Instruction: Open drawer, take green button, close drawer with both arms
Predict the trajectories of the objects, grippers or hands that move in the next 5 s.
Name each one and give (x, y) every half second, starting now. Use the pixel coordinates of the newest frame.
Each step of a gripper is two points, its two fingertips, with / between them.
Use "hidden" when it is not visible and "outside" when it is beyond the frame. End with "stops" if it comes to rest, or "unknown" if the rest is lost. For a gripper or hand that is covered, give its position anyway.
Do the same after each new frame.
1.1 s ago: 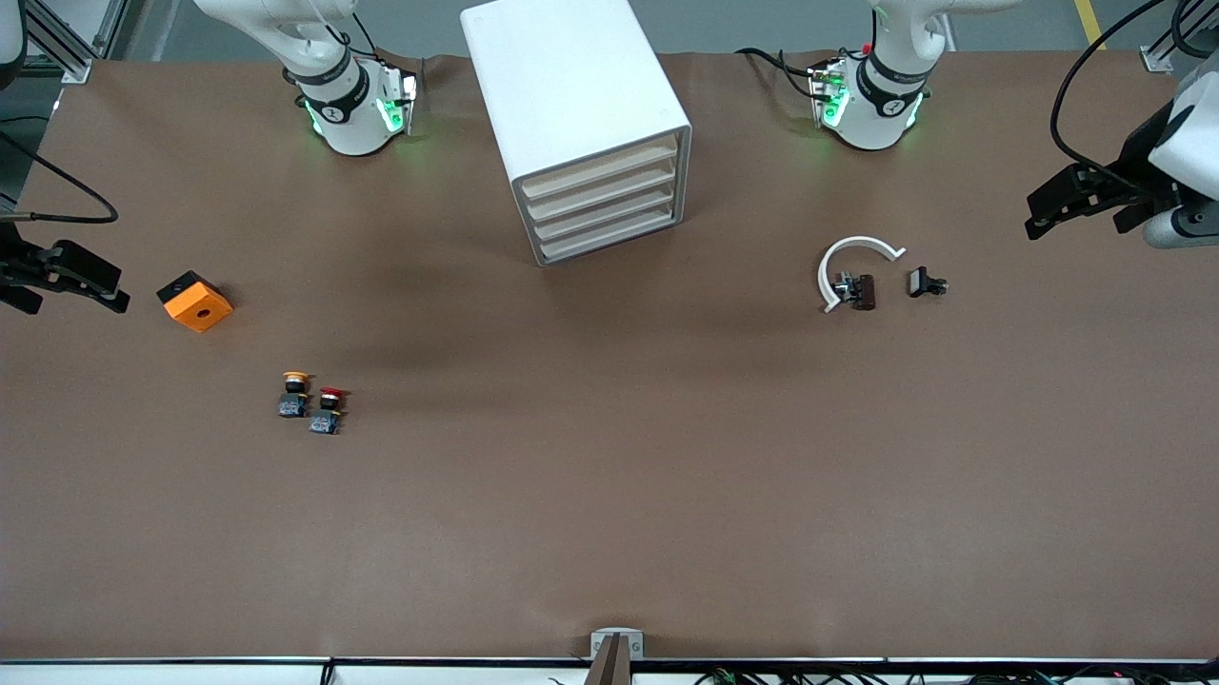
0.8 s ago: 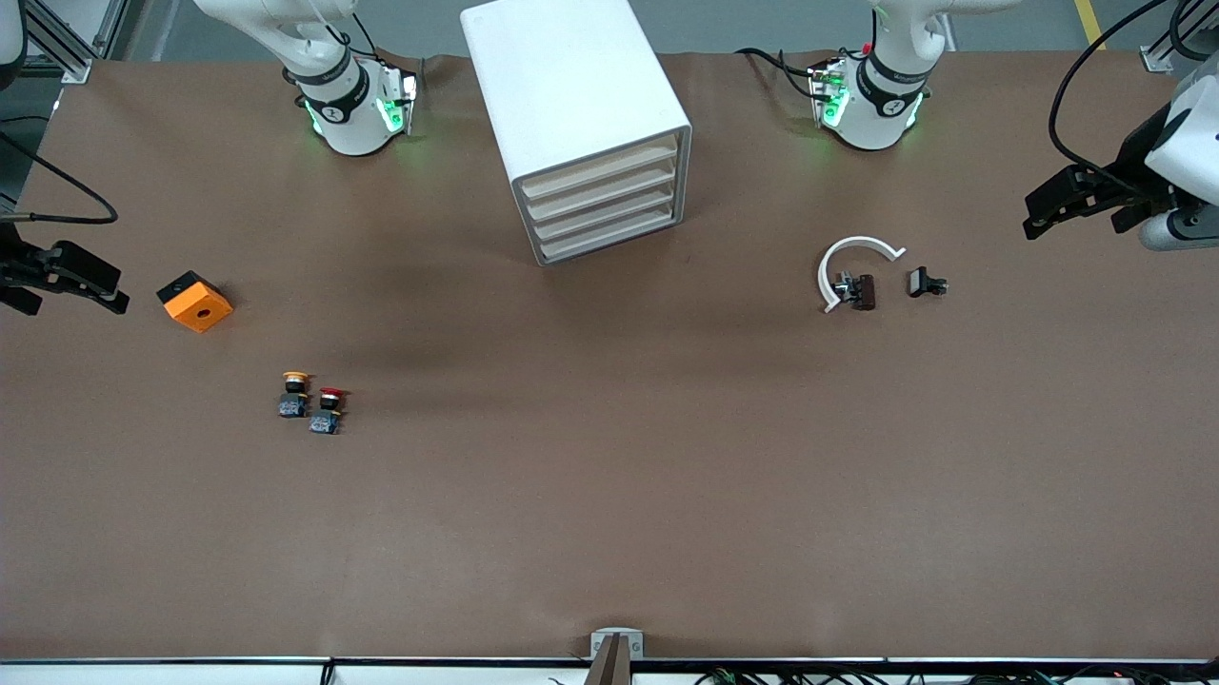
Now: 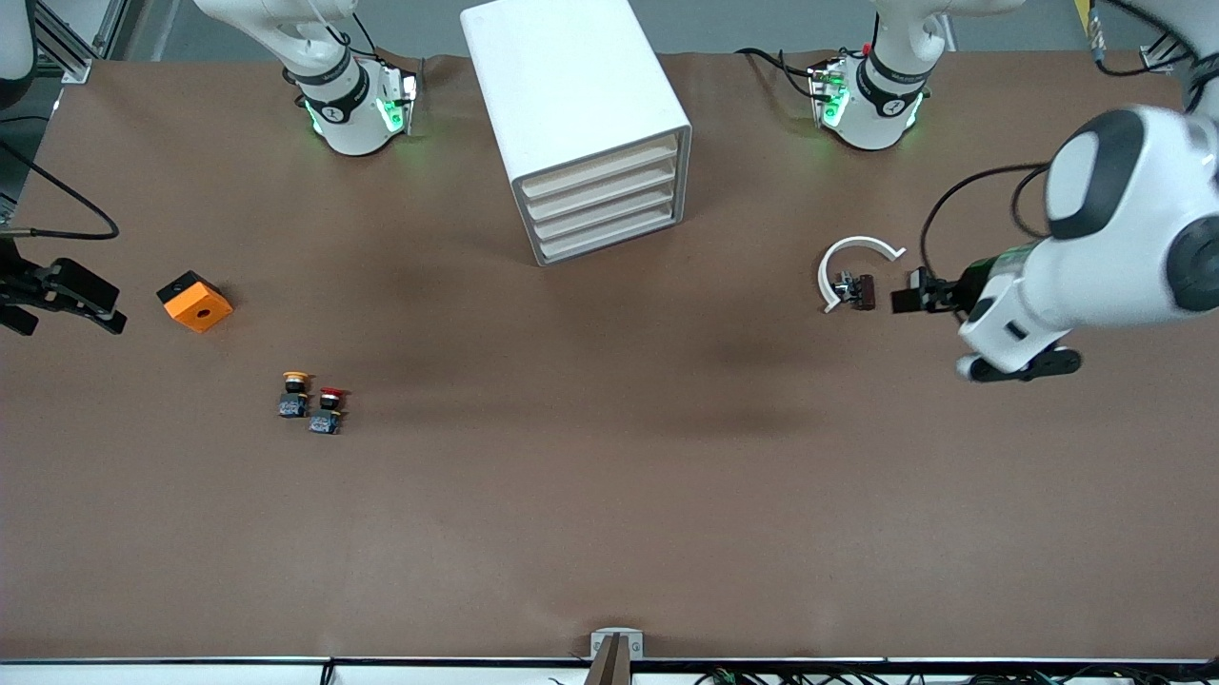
white drawer: (585, 167) (585, 167) (585, 167) (585, 167) (585, 167) (585, 167) (585, 167) (585, 167) (586, 169) (608, 218) (625, 251)
green button: hidden hidden hidden hidden hidden hidden hidden hidden hidden (621, 238) (640, 268)
robot's left gripper: (897, 303)/(960, 297) (767, 333)/(815, 300) (708, 356)/(727, 306) (669, 309)/(677, 262) (624, 273)/(628, 231) (610, 246)/(613, 211) (609, 222)/(609, 196) (609, 210)/(609, 204) (612, 219)/(611, 213) (630, 266)/(629, 260) (650, 296)/(650, 290)
robot's right gripper: (37, 327)/(119, 326) (80, 339)/(161, 333) (136, 345)/(215, 333) (214, 323)/(290, 310) (376, 290)/(441, 292) (469, 252)/(534, 257) (476, 270)/(538, 282) (500, 258)/(556, 283) (521, 247)/(573, 278) (533, 248)/(579, 285) (558, 251)/(600, 289)

